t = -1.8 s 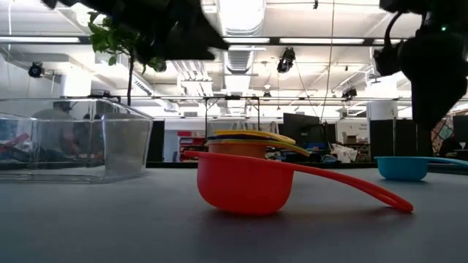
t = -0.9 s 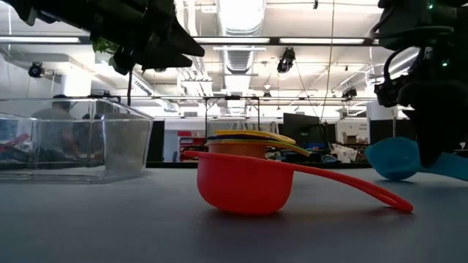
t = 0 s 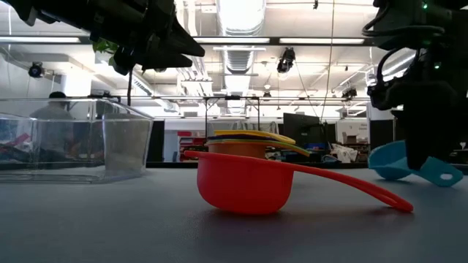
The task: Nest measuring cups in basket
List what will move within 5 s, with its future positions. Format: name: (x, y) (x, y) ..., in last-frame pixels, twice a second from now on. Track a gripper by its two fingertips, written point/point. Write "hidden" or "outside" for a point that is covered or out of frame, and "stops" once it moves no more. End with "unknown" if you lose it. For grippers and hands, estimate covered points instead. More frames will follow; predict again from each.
teal measuring cup: (409, 162) (409, 164) (412, 167) (409, 167) (407, 167) (407, 167) (407, 167) (407, 167) (407, 166) (406, 167) (385, 159)
robot's left gripper: (192, 63)/(203, 53) (192, 63)/(202, 53) (192, 63)/(203, 53) (195, 58)/(205, 48) (204, 35)/(214, 21) (206, 29)/(216, 16) (203, 38)/(213, 26) (195, 57)/(205, 46) stops
robot's right gripper: (415, 167)/(432, 167) (408, 160)/(428, 163) (406, 137)/(422, 136) (379, 94)/(389, 98) (386, 107)/(393, 105) (390, 114)/(398, 111) (390, 117)/(406, 120) (397, 138)/(420, 143) (414, 164)/(442, 159) (412, 165)/(437, 160) (422, 161)/(425, 159)

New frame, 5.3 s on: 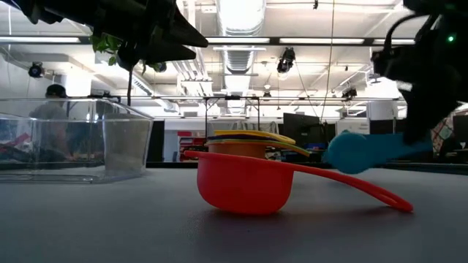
teal measuring cup: (366, 150) (301, 84) (263, 98) (250, 121) (248, 138) (247, 142) (247, 142) (245, 142) (235, 143) stops
orange measuring cup: (241, 159) (241, 159) (241, 159) (241, 159) (241, 159) (241, 159) (241, 159) (239, 157) (230, 159) stops
green measuring cup: (243, 155) (243, 155) (243, 155) (243, 155) (243, 155) (243, 155) (243, 154) (240, 153) (232, 155) stops
dark blue measuring cup: (243, 150) (243, 150) (243, 150) (243, 150) (243, 150) (243, 150) (243, 150) (241, 149) (233, 151) stops
yellow measuring cup: (244, 145) (244, 145) (244, 145) (244, 145) (244, 145) (244, 145) (245, 145) (244, 145) (235, 146) stops
robot's right gripper: (407, 139)/(407, 139) (335, 78)/(335, 78) (298, 88)/(298, 88) (292, 100)/(293, 96) (289, 97)/(295, 89) (270, 107)/(276, 110) (253, 112)/(265, 118) (264, 142)/(273, 137) (261, 130)/(271, 125) (256, 124)/(267, 120) (259, 134)/(263, 118)

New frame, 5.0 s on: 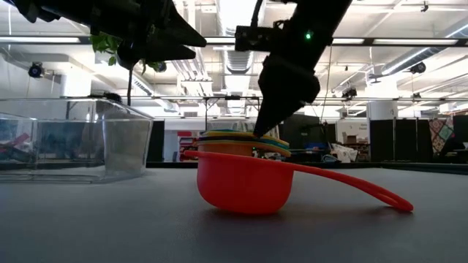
teal measuring cup: (235, 143) (234, 143) (234, 143) (234, 143) (234, 143) (234, 143) (234, 143) (238, 142) (238, 142) (240, 142) (246, 142)
orange measuring cup: (230, 159) (231, 159) (232, 159) (233, 159) (233, 159) (233, 159) (234, 159) (237, 159) (238, 159) (239, 159) (245, 159)
green measuring cup: (232, 155) (232, 155) (233, 155) (233, 155) (233, 155) (233, 155) (234, 155) (237, 154) (238, 155) (239, 155) (245, 154)
dark blue measuring cup: (233, 151) (233, 151) (233, 151) (234, 151) (234, 151) (234, 151) (234, 151) (237, 150) (238, 151) (239, 151) (245, 151)
yellow measuring cup: (235, 146) (236, 146) (237, 146) (237, 146) (238, 146) (237, 146) (236, 146) (238, 146) (239, 146) (240, 146) (246, 146)
robot's left gripper: (195, 54)/(205, 44) (196, 55)/(205, 44) (205, 80)/(214, 73) (214, 98)/(219, 96) (217, 117)/(220, 116) (216, 134)/(219, 133) (223, 137)/(225, 136) (232, 147)/(235, 147) (213, 138)/(215, 138) (210, 147)/(213, 147) (227, 143)/(230, 143)
robot's right gripper: (259, 134)/(263, 118) (268, 138)/(266, 116) (273, 144)/(267, 124) (290, 114)/(290, 99) (305, 111)/(300, 109) (293, 148)/(293, 148) (271, 148)/(271, 148) (274, 149)/(274, 149) (277, 149)/(277, 149) (274, 148)/(274, 148) (266, 145)/(266, 145)

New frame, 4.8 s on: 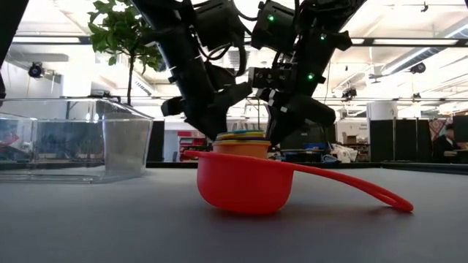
teal measuring cup: (241, 142) (252, 142) (257, 144) (257, 144) (256, 144) (255, 144) (251, 144) (238, 137) (246, 137) (251, 141) (251, 141)
orange measuring cup: (241, 159) (252, 158) (257, 160) (257, 160) (256, 160) (255, 160) (250, 160) (241, 153) (247, 157) (250, 161) (250, 161)
green measuring cup: (241, 155) (252, 153) (257, 156) (257, 156) (256, 156) (255, 156) (250, 156) (240, 148) (247, 152) (250, 156) (250, 156)
dark blue measuring cup: (241, 151) (252, 150) (257, 152) (257, 152) (256, 152) (255, 152) (250, 152) (239, 145) (246, 148) (250, 150) (250, 150)
yellow measuring cup: (241, 146) (252, 145) (257, 148) (257, 148) (256, 148) (255, 148) (251, 148) (238, 140) (246, 142) (251, 145) (251, 145)
robot's left gripper: (222, 144)/(225, 144) (242, 139)/(244, 139) (233, 101)/(236, 100) (213, 55)/(215, 52) (210, 54)/(212, 51) (210, 53)/(212, 49) (206, 51)/(207, 47) (203, 46)/(204, 42) (201, 42)/(202, 37) (200, 41)/(201, 37) (198, 31)/(198, 27)
robot's right gripper: (268, 145)/(268, 145) (269, 146)/(269, 146) (291, 127)/(291, 127) (285, 129)/(272, 122) (275, 148)/(249, 132) (270, 158)/(241, 145) (271, 163)/(246, 156) (272, 149)/(257, 147) (286, 152)/(266, 149) (311, 130)/(286, 130) (337, 81)/(315, 88)

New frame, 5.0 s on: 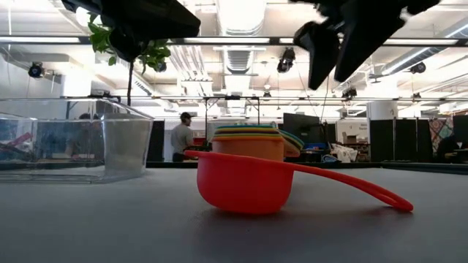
red measuring cup: (262, 183) (262, 183) (259, 180) (257, 177) (256, 176) (258, 176) (256, 177) (255, 177) (253, 180) (248, 179) (255, 175)
robot's left gripper: (198, 31)/(198, 27) (198, 32)/(199, 27) (198, 34)/(198, 30) (198, 38)/(199, 34) (198, 38)/(199, 34) (198, 38)/(199, 34) (198, 42)/(199, 39) stops
robot's right gripper: (337, 81)/(315, 88) (344, 78)/(310, 96) (320, 145)/(296, 145) (321, 187)/(298, 174) (321, 189)/(301, 178) (331, 185)/(306, 174) (346, 164)/(314, 159) (346, 212)/(313, 192) (341, 212)/(315, 197) (339, 211)/(317, 197) (342, 196)/(320, 184)

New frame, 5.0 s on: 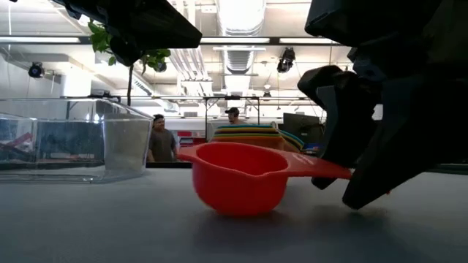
red measuring cup: (255, 175) (254, 122) (243, 87) (252, 111) (255, 119) (254, 126) (253, 133) stops
robot's left gripper: (199, 43)/(200, 39) (200, 39)/(201, 35) (200, 39)/(201, 36) (200, 40)/(201, 36) (200, 40)/(201, 36) (200, 40)/(201, 36) (200, 40)/(201, 37) (201, 38)/(202, 35) (205, 29)/(206, 24) (209, 18)/(210, 14) (210, 19)/(212, 15)
robot's right gripper: (342, 196)/(320, 184) (327, 141)/(309, 134) (299, 104)/(287, 99) (299, 118)/(287, 114) (302, 122)/(288, 117) (302, 122)/(286, 117) (333, 96)/(314, 96) outside/(445, 85) outside outside outside

